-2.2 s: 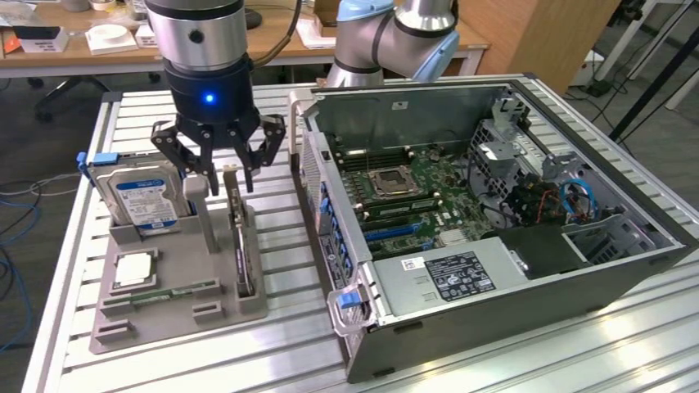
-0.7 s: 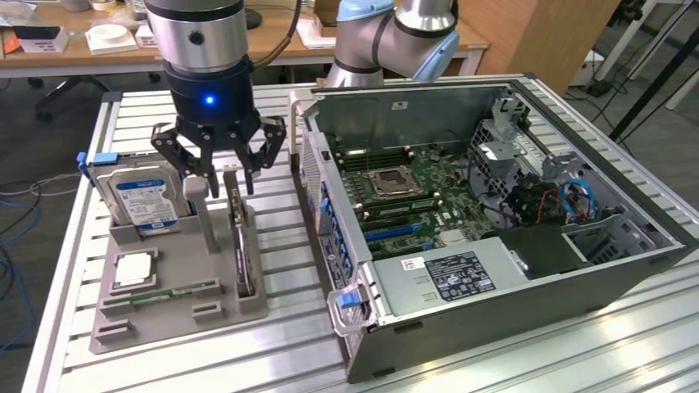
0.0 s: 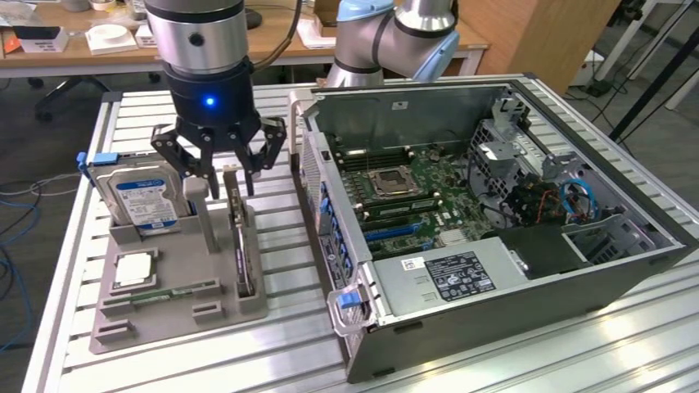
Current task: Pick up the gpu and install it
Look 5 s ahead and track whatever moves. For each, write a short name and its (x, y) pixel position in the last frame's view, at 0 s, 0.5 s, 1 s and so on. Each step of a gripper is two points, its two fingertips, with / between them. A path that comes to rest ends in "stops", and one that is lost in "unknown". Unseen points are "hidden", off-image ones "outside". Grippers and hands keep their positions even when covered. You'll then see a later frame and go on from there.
gripper: (249, 192)/(218, 195) (250, 195)/(219, 198) (253, 197)/(221, 200) (254, 200)/(223, 203) (255, 202)/(223, 205) (255, 204)/(224, 208) (256, 207)/(224, 210) (256, 210)/(225, 213) (257, 212)/(225, 215) stops

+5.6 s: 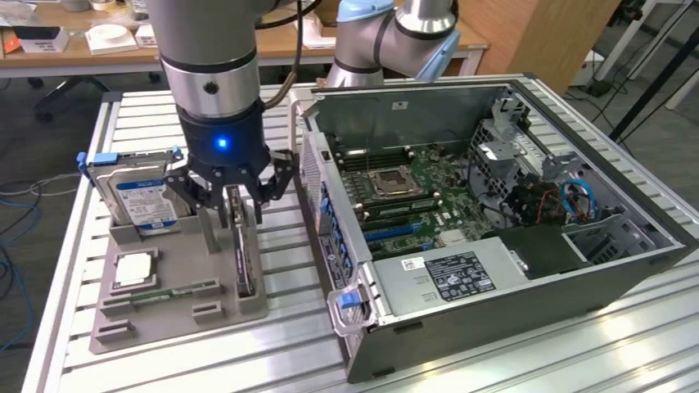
gripper: (258, 220)/(227, 223) (258, 224)/(228, 228) (258, 228)/(228, 231) (255, 231)/(225, 235) (255, 234)/(225, 237) (255, 237)/(226, 240) (255, 240)/(225, 243) stops

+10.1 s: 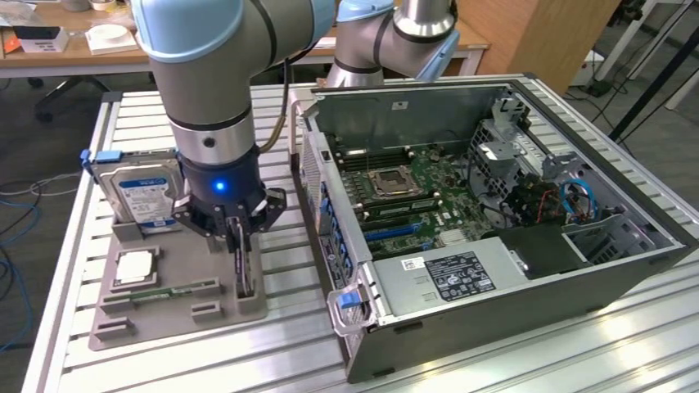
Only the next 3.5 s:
graphics card: (240, 236) (239, 232) (238, 228) (237, 225) (236, 221) (235, 216) (233, 211) (232, 206)
gripper: (247, 248)/(234, 249) (247, 246)/(234, 247) (246, 242)/(233, 243) (245, 237)/(232, 238) (244, 232)/(231, 233) (243, 227)/(230, 228) (243, 222)/(229, 223) (242, 217)/(228, 218)

